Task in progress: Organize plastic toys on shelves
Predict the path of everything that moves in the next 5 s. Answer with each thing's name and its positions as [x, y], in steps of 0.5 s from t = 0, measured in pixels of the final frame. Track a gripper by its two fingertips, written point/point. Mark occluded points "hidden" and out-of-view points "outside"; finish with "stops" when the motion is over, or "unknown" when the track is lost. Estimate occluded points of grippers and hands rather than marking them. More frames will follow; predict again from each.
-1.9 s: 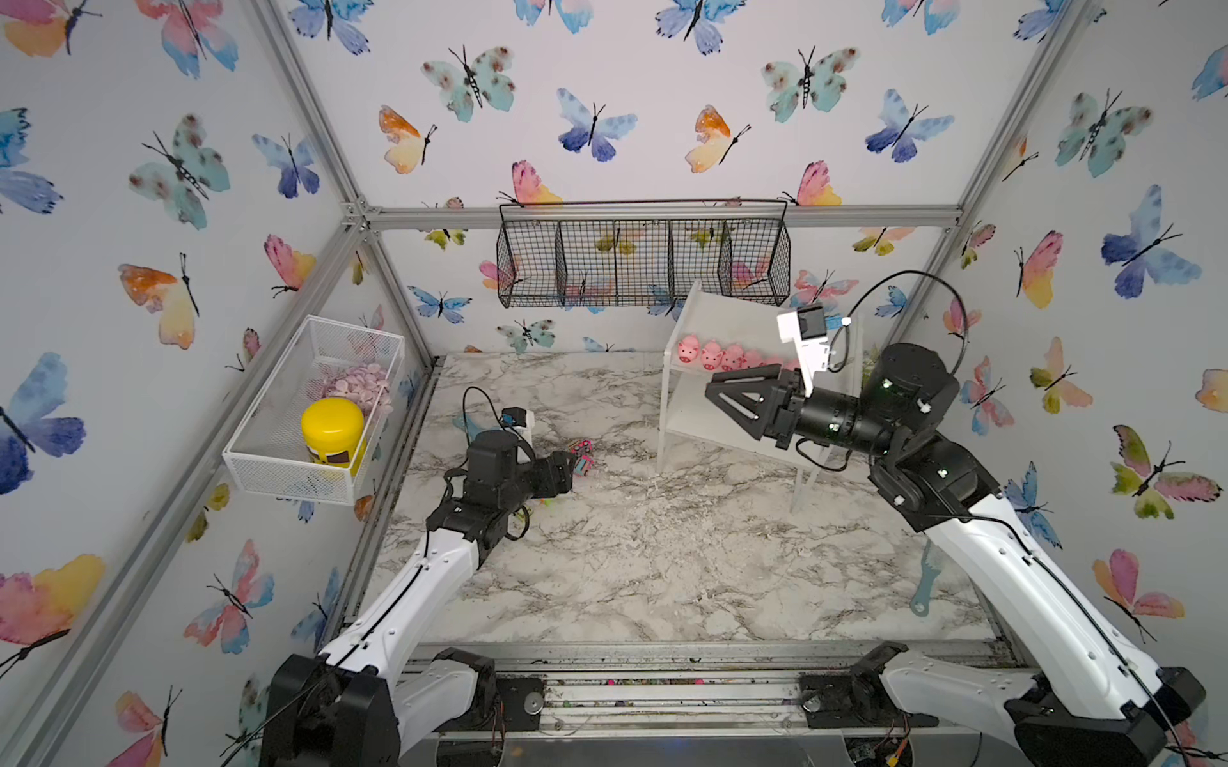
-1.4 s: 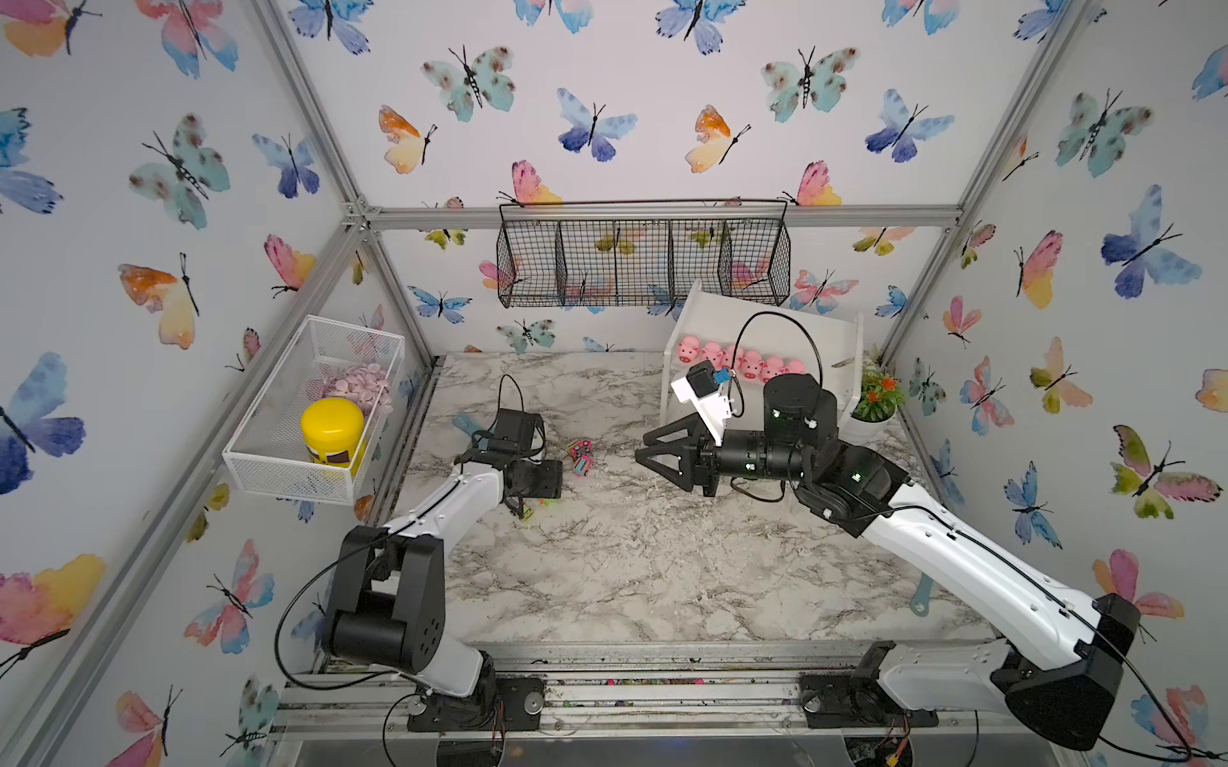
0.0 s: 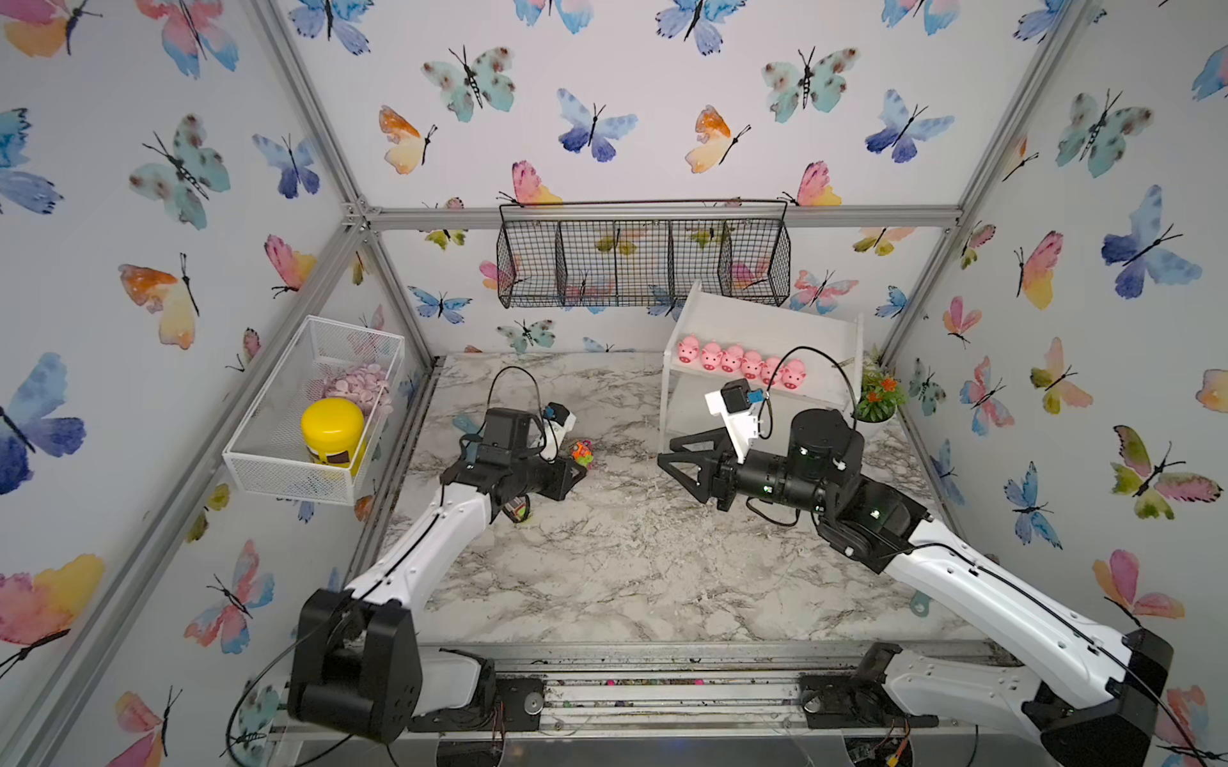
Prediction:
green and orange toy truck: [579, 454] [643, 424] [663, 420] [660, 420] [656, 438] [643, 508] [635, 552] hidden hidden hidden [654, 573]
robot's left gripper: [575, 470]/[584, 473] [657, 437]/[665, 444] [664, 434]/[673, 439] [660, 434]/[669, 439] [649, 434]/[677, 452] [488, 443]/[545, 447] [453, 451]/[515, 449] [446, 454]/[510, 452] [482, 454]/[541, 470] [614, 532]/[635, 592] [637, 552]/[647, 601]
robot's right gripper: [659, 460]/[670, 445] [660, 442]/[674, 432] [660, 423]/[673, 417] [654, 419]/[666, 415] [658, 422]/[668, 418] [657, 482]/[667, 473] [639, 569]/[643, 556] [645, 581]/[645, 565] [647, 579]/[650, 547] [685, 506]/[704, 471] [705, 478]/[727, 452]

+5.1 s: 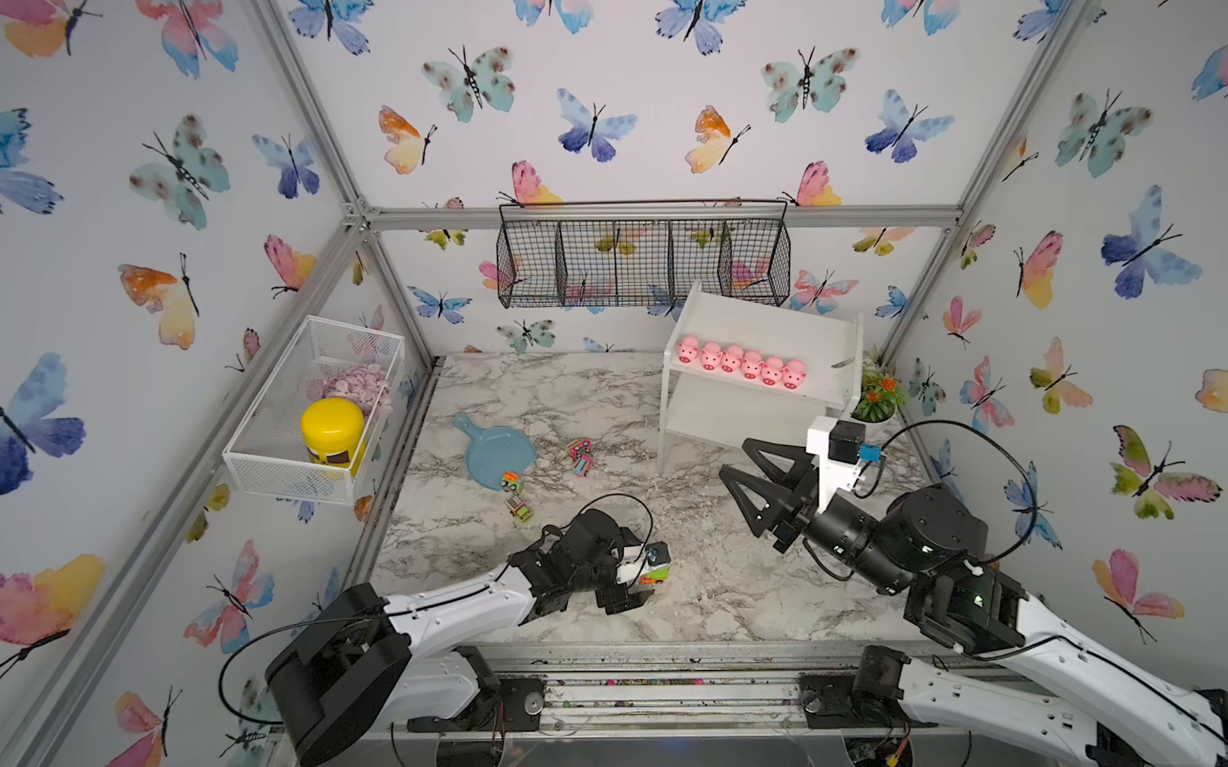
robot's left gripper: [643, 548]/[652, 594] [637, 559]/[643, 595] [657, 563]/[660, 584] [662, 570]/[669, 591] [632, 561]/[653, 595] [632, 569]/[648, 596] [638, 577]/[648, 597] [642, 580]/[647, 591] [651, 576]/[665, 600] [559, 501]/[594, 505] [527, 498]/[569, 490]
robot's right gripper: [721, 469]/[743, 444] [746, 447]/[770, 420] [759, 447]/[783, 420] [763, 446]/[787, 420] [749, 447]/[774, 421] [750, 448]/[774, 422] [725, 452]/[748, 428] [701, 461]/[724, 438] [691, 467]/[714, 446] [679, 569]/[697, 553] [641, 580]/[667, 559]

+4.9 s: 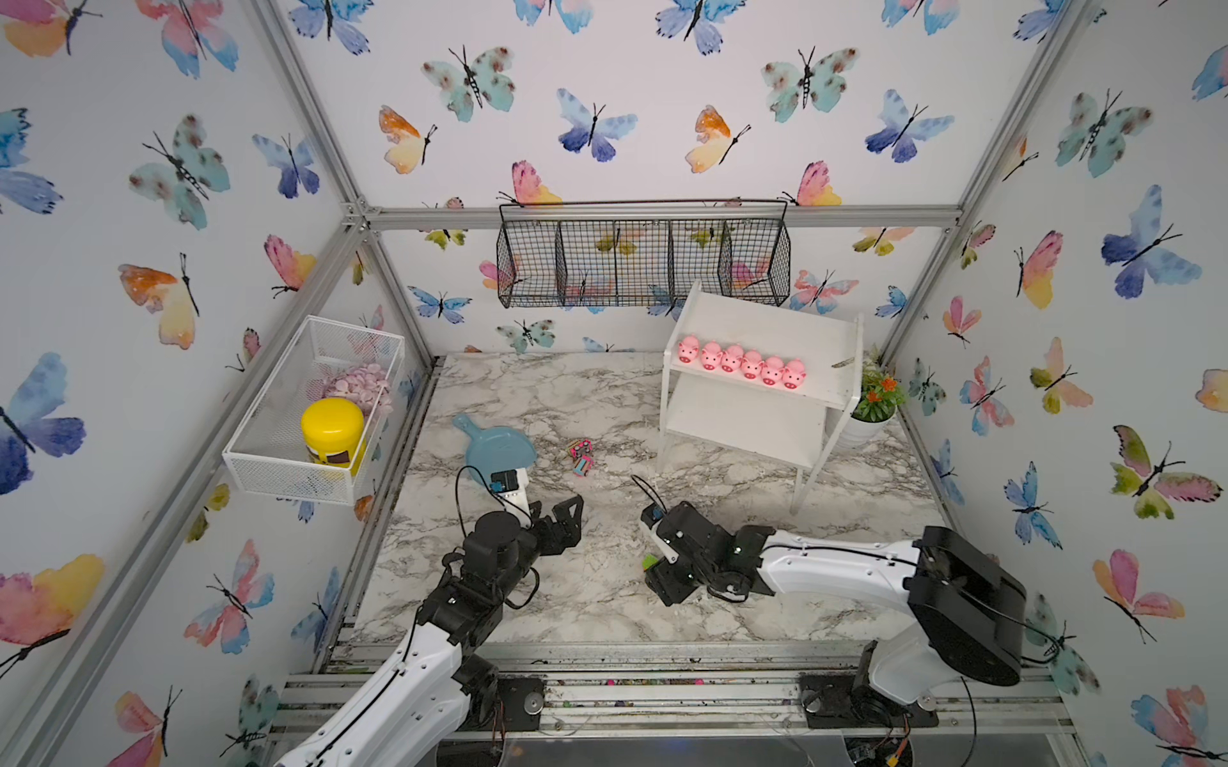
green and orange toy truck: [656, 569] hidden hidden hidden [679, 552] [679, 552] [679, 552] [679, 550] [678, 534] [680, 495] [685, 441]
robot's left gripper: [541, 504]/[581, 499] [507, 489]/[551, 479] [508, 490]/[552, 480] [530, 495]/[570, 491] [605, 539]/[641, 568] [642, 552]/[675, 587] [670, 546]/[697, 571] [667, 543]/[688, 558] [663, 544]/[678, 554] [670, 523]/[684, 533] [683, 435]/[699, 442]
robot's right gripper: [648, 582]/[673, 561] [643, 576]/[658, 566] [665, 549]/[679, 549] [663, 542]/[691, 549] [680, 514]/[704, 502] [672, 415]/[700, 399] [695, 385]/[726, 370] [696, 386]/[727, 371] [696, 387]/[727, 371] [709, 381]/[741, 365] [723, 361]/[757, 345]

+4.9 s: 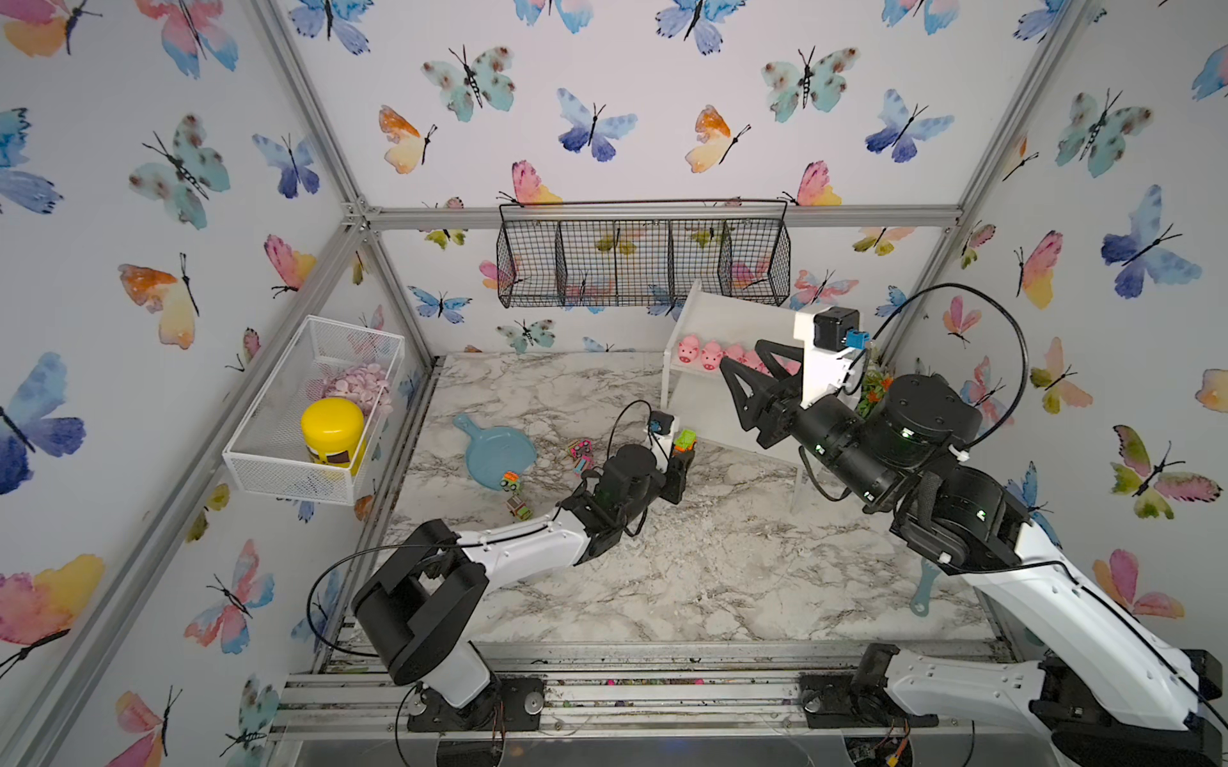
green and orange toy truck: [683, 445] [694, 423] [689, 416] stops
robot's left gripper: [677, 448]/[693, 455] [682, 426]/[698, 431] [674, 416]/[692, 421] [673, 417]/[699, 424] [646, 425]/[685, 439] [515, 428]/[558, 417] [476, 473]/[520, 448] [462, 488]/[507, 459] stops
robot's right gripper: [723, 361]/[756, 345] [722, 361]/[756, 344] [714, 362]/[749, 345] [714, 360]/[749, 344] [713, 362]/[748, 344] [639, 432]/[659, 406] [575, 525]/[595, 504] [570, 489]/[598, 489] [568, 457]/[595, 462] [574, 451]/[597, 455] [582, 452]/[605, 452]

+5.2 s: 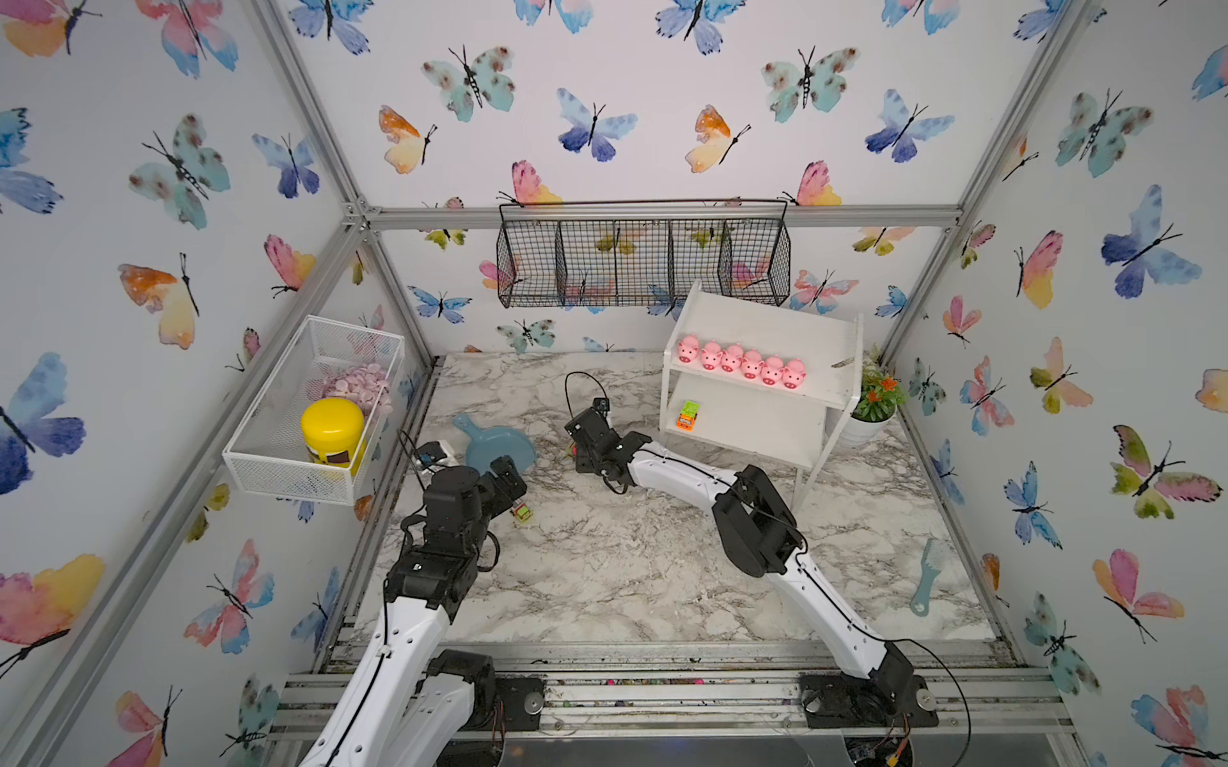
pink and dark green toy car: [578, 449] [578, 443] [580, 436] [589, 429] stops
robot's left gripper: [464, 488]/[510, 460] [465, 488]/[511, 461] [467, 488]/[512, 461] [467, 488]/[513, 461] [468, 471]/[520, 455] [521, 453]/[569, 468] [564, 465]/[602, 500] [636, 533]/[660, 584] [664, 545]/[678, 588] [674, 569]/[683, 600] [681, 567]/[687, 588]
robot's right gripper: [582, 450]/[606, 449] [582, 430]/[607, 431] [589, 436]/[609, 437] [589, 447]/[601, 446] [601, 511]/[609, 501] [674, 590]/[671, 574] [681, 587]/[676, 555] [712, 530]/[733, 490] [688, 498]/[710, 473] [696, 481]/[719, 458] [697, 481]/[721, 458]

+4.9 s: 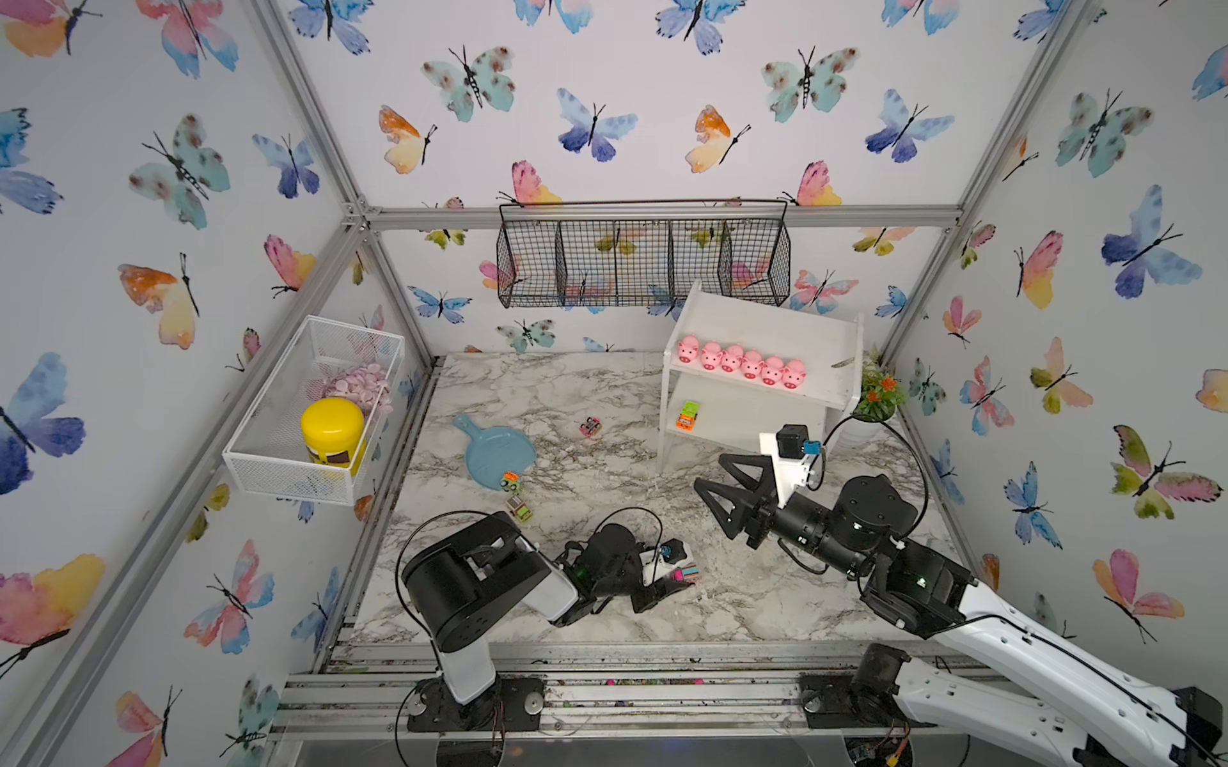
pink and blue toy truck: [685, 573] [683, 575] [702, 529] [714, 453] hidden hidden hidden [704, 426] stops
robot's left gripper: [681, 567]/[687, 588] [677, 573]/[683, 590] [695, 529]/[702, 544] [706, 441]/[719, 448] [697, 427]/[712, 431] [696, 423]/[714, 429] [691, 429]/[717, 438] [639, 426]/[679, 443] [545, 428]/[577, 422] [556, 433]/[588, 428] [556, 450]/[589, 447]
robot's right gripper: [696, 481]/[720, 458] [702, 480]/[726, 457] [744, 427]/[775, 410] [783, 394]/[822, 380] [795, 396]/[836, 381] [791, 396]/[832, 381] [790, 396]/[832, 381] [765, 408]/[803, 389] [660, 465]/[673, 452] [703, 496]/[704, 495] [715, 478]/[716, 478]

